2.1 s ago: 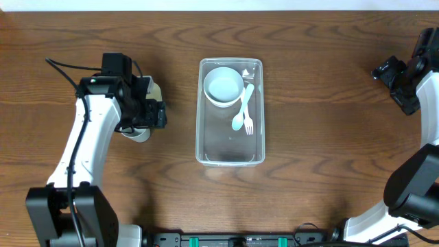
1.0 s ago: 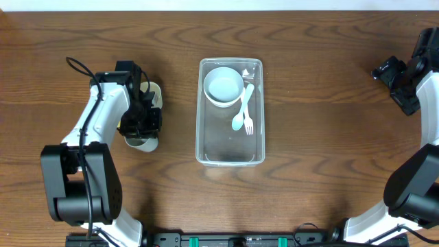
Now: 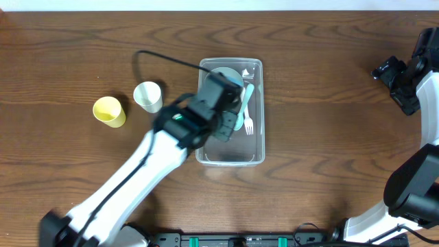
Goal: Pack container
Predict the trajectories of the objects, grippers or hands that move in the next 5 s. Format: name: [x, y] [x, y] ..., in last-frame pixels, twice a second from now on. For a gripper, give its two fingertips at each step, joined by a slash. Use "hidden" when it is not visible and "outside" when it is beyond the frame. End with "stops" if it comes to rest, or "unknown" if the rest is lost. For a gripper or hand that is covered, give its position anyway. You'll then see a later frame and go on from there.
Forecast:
robot's left gripper: [226, 112]/[227, 112] [226, 119]/[227, 119] [224, 126]/[224, 126] [219, 121]/[230, 128] [192, 81]/[206, 86] [144, 76]/[158, 77] [155, 92]/[167, 94] [163, 101]/[164, 101] [157, 96]/[158, 96] [205, 114]/[206, 115] [237, 140]/[238, 141]

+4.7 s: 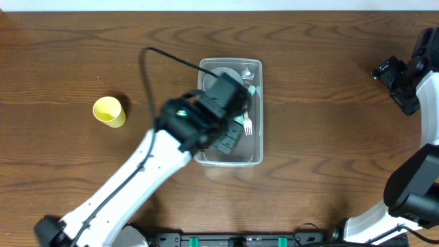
yellow cup: [109, 112] [109, 112] [109, 112] [109, 112] [109, 112] [109, 112] [109, 112] [109, 112] [110, 112] [112, 115] [117, 121]
robot's left gripper: [228, 127]/[228, 128] [239, 142]/[239, 142] [231, 150]/[231, 150] [227, 150]/[231, 152] [223, 150]/[230, 156] [208, 111]/[225, 120] [116, 81]/[140, 79] [121, 90]/[141, 86] [112, 102]/[131, 96] [124, 114]/[129, 112] [132, 114]/[133, 113]

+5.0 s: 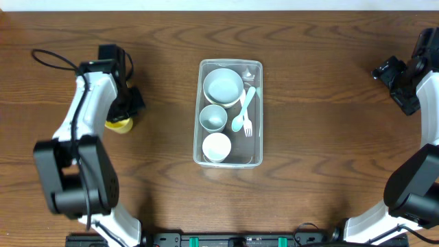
yellow cup: [118, 120] hidden hidden hidden hidden hidden [246, 141] stops
robot's left gripper: [133, 111]/[133, 111] [197, 101]/[198, 101] [250, 133]/[250, 133] [257, 148]/[257, 149] [249, 141]/[255, 147] [245, 141]/[253, 149] [152, 89]/[193, 100] [52, 152]/[104, 145] [30, 207]/[81, 185] [64, 129]/[112, 121] [113, 126]/[154, 131]

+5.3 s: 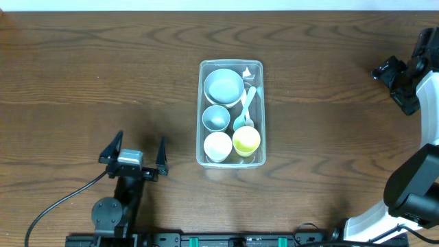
robot's right gripper: [379, 75]/[403, 101] [379, 75]/[403, 101] [379, 75]/[403, 101] [366, 71]/[391, 95] [251, 73]/[291, 70] [311, 84]/[353, 81] [313, 133]/[352, 126] [311, 139]/[349, 132] stops

